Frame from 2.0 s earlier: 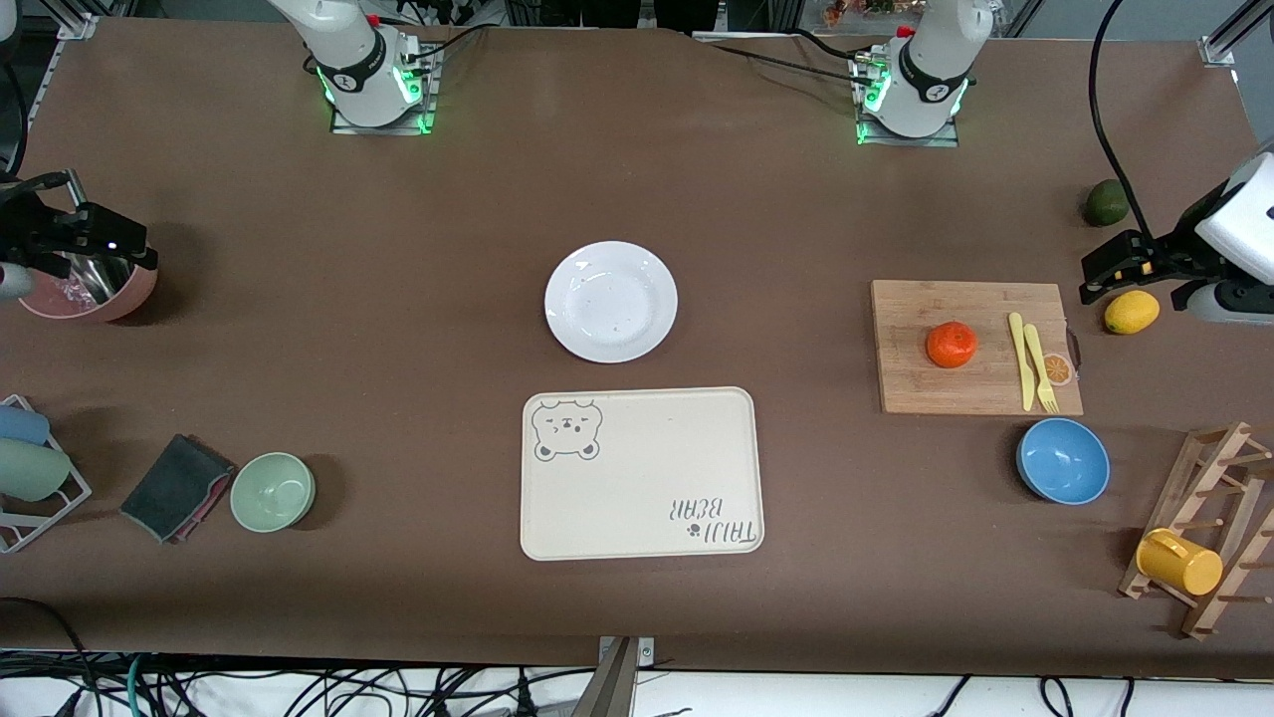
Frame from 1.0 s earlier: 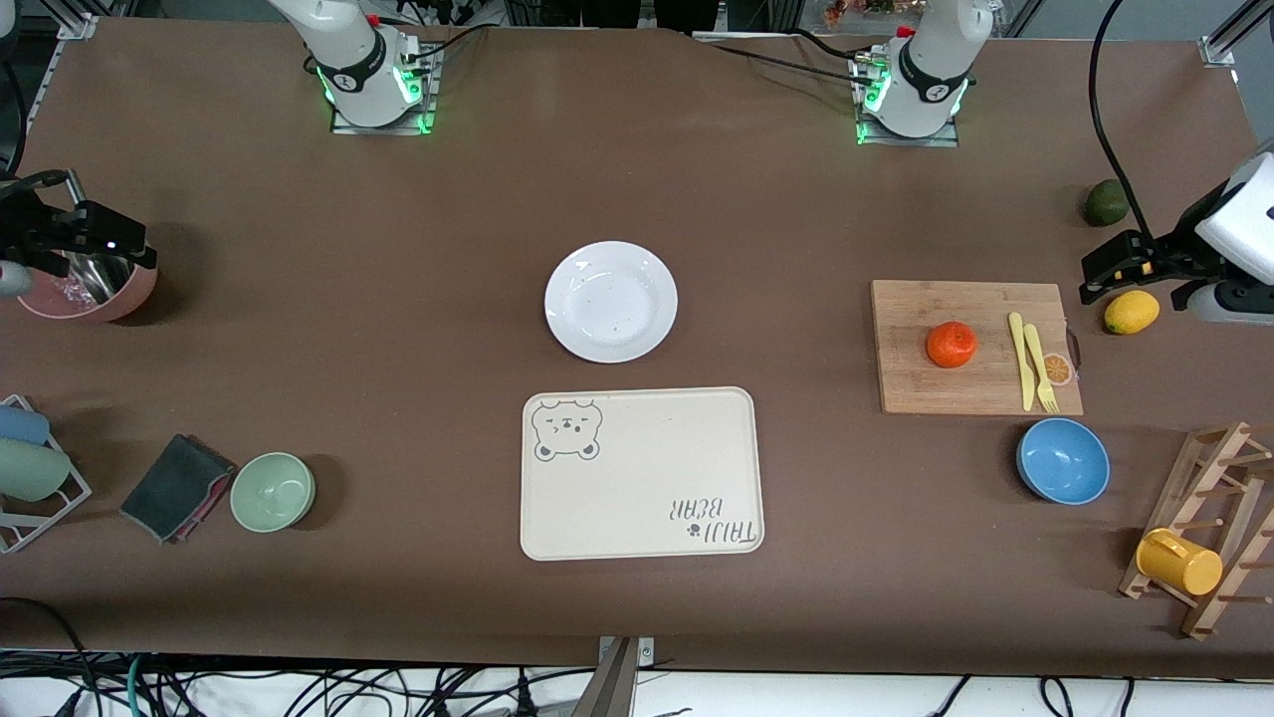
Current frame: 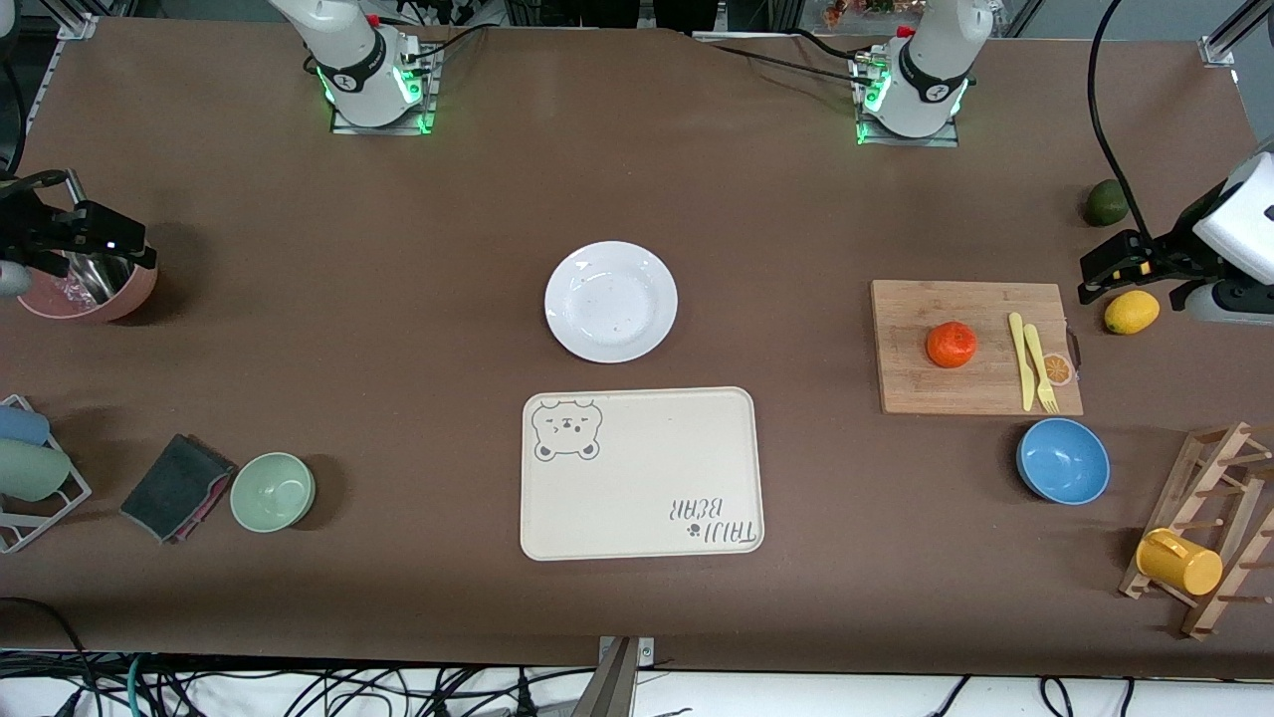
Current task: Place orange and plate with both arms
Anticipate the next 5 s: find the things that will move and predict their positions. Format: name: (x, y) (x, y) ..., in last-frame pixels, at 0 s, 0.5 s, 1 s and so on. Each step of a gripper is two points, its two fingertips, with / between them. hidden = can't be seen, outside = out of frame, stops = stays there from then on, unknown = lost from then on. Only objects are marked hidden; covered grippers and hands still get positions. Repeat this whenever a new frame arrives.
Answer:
robot's left gripper: (1084, 295)/(1169, 301) (1084, 295)/(1169, 301) (1084, 295)/(1169, 301) (1080, 296)/(1165, 302) (1079, 297)/(1163, 303) (1079, 297)/(1163, 303) (1081, 298)/(1165, 303) (1062, 318)/(1140, 323) (1019, 378)/(1086, 381) (978, 391)/(1039, 394) (946, 370)/(1001, 374)

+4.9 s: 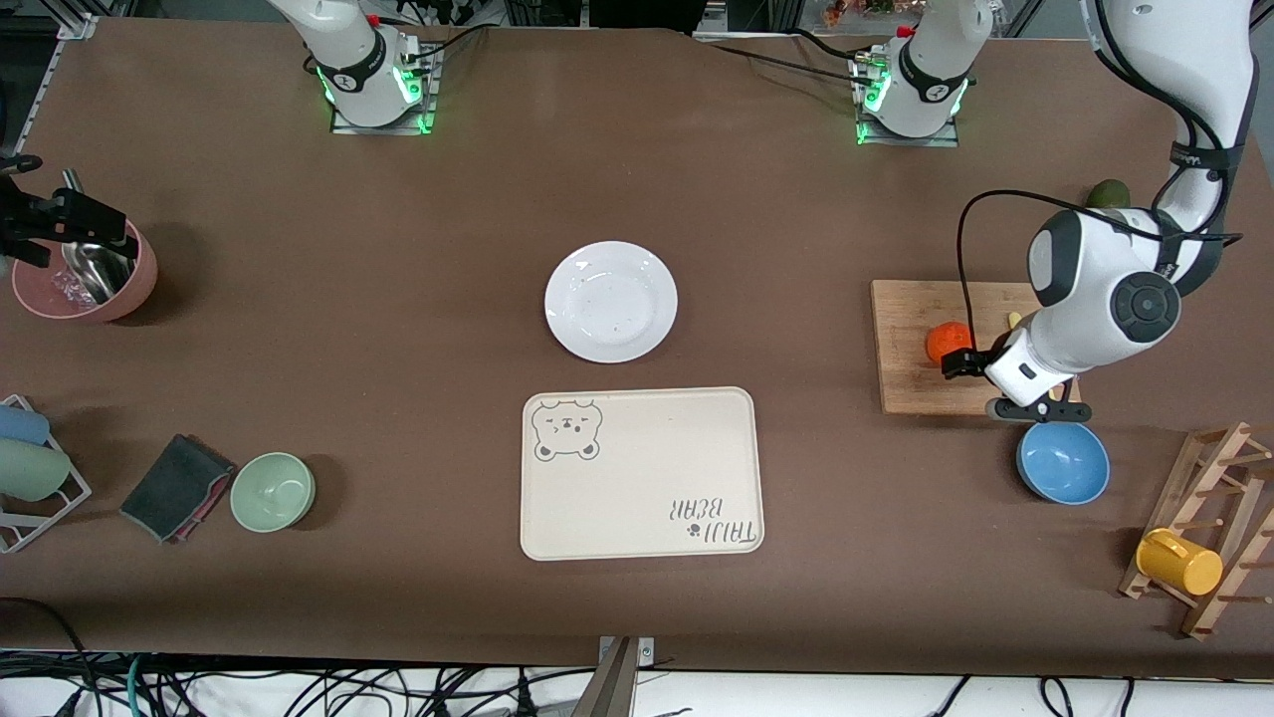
orange: (952, 345) (952, 345) (952, 345) (951, 349) (950, 354) (874, 370) hidden (619, 294) stops
robot's left gripper: (949, 373)/(1005, 376) (933, 358)/(985, 361) (926, 346)/(977, 349) (924, 344)/(967, 347) (927, 352)/(967, 355) (833, 363)/(876, 362) (682, 328)/(723, 324) (599, 289)/(637, 286) (590, 287)/(628, 285) (581, 298)/(632, 294) (626, 326)/(680, 314)

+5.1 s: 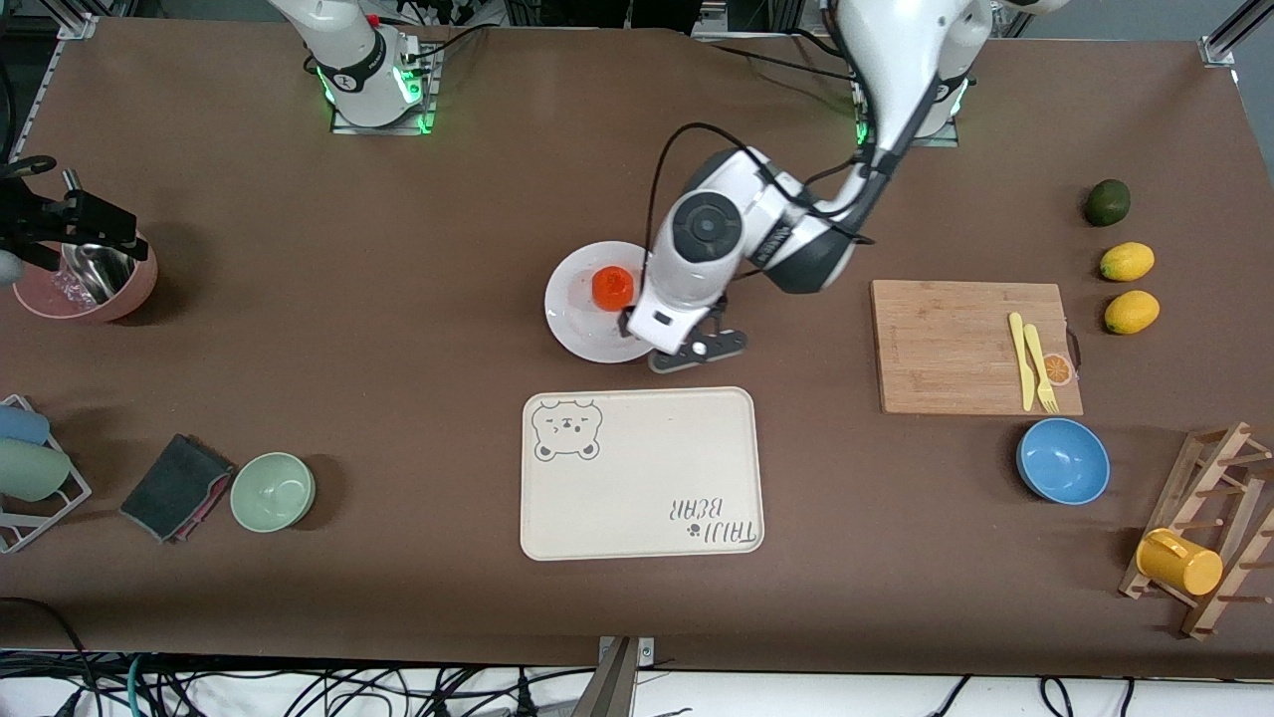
robot's left gripper: (641, 331)/(696, 317) (788, 369)/(846, 352) (927, 383)/(988, 370) (1031, 378)/(1094, 373) (1085, 337)/(1164, 342) (1084, 297)/(1166, 307) (1073, 299)/(1152, 309) stops
robot's right gripper: (60, 262)/(141, 252) (68, 263)/(149, 253) (90, 265)/(166, 253) (96, 265)/(171, 253) (99, 266)/(175, 253) (101, 266)/(175, 253) (96, 264)/(172, 252) (132, 273)/(205, 259) (221, 299)/(282, 280) (321, 288)/(363, 267) (400, 278)/(429, 257)

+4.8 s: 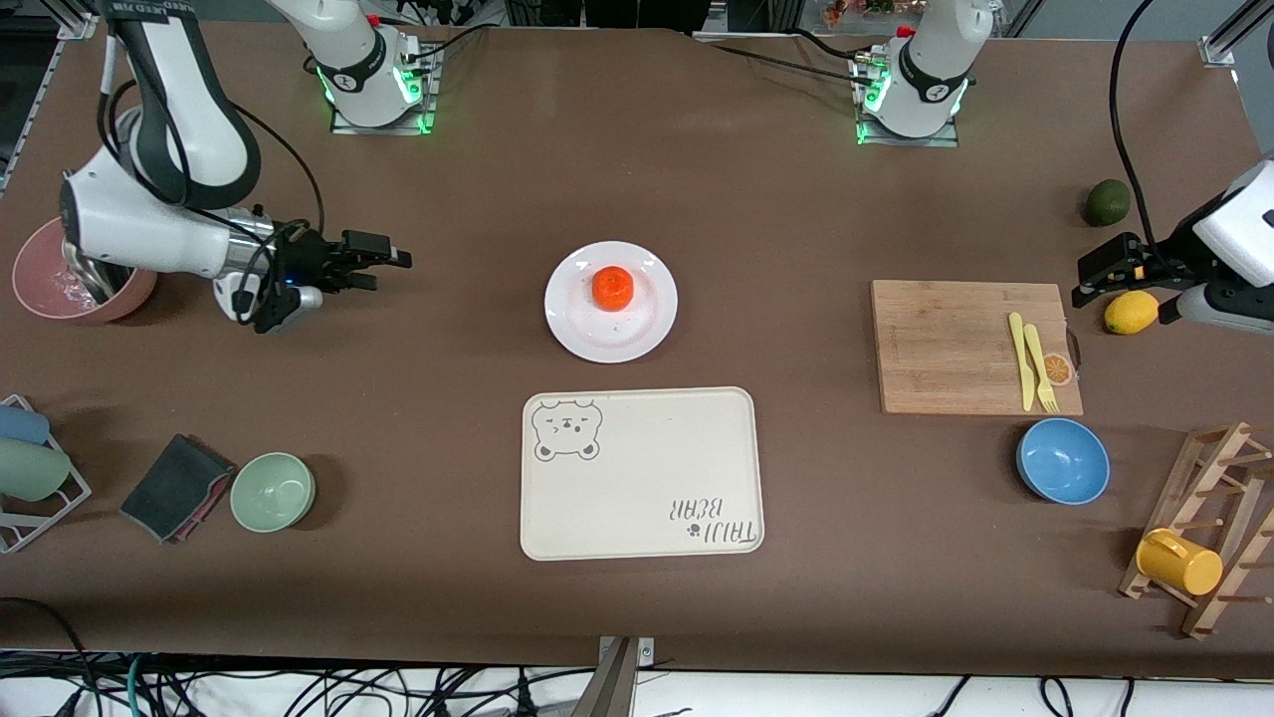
orange: (611, 289) (611, 289) (611, 289) (611, 289) (612, 289) (624, 287) (629, 290) (629, 325) (629, 411) (633, 448) (631, 448)
white plate: (611, 301) (611, 301) (611, 301) (611, 301) (612, 301) (622, 301) (627, 304) (623, 339) (623, 427) (627, 462) (625, 464)
robot's right gripper: (378, 282)/(410, 261) (459, 288)/(484, 268) (519, 301)/(540, 284) (540, 301)/(562, 285) (553, 308)/(570, 295) (575, 306)/(583, 300) (578, 304)/(579, 303) (573, 338)/(574, 337) (571, 418)/(572, 418) (575, 454)/(576, 454) (569, 457)/(574, 457)

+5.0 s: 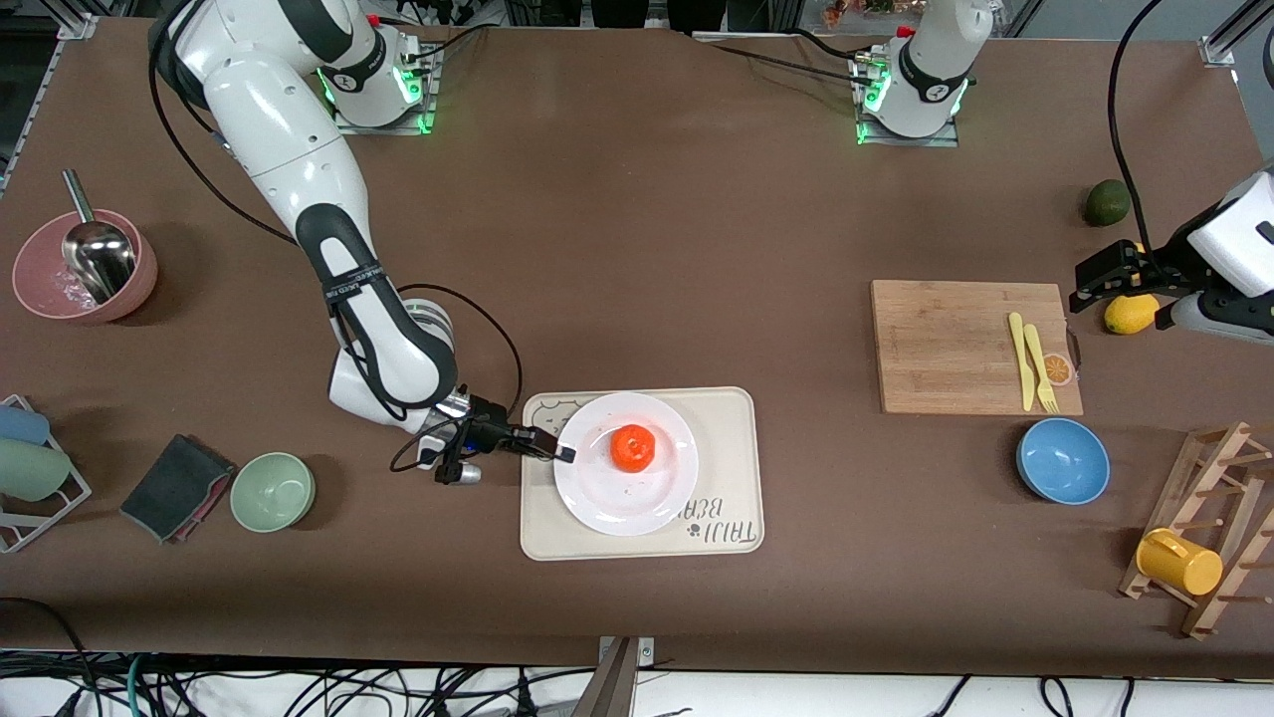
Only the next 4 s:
robot's right gripper: (569, 457)/(574, 457) (533, 455)/(560, 445) (392, 388)/(426, 361) (171, 318)/(221, 287) (93, 232)/(169, 222) (81, 186)/(166, 184) (89, 194)/(172, 193) (76, 200)/(159, 201) (81, 204)/(163, 205)

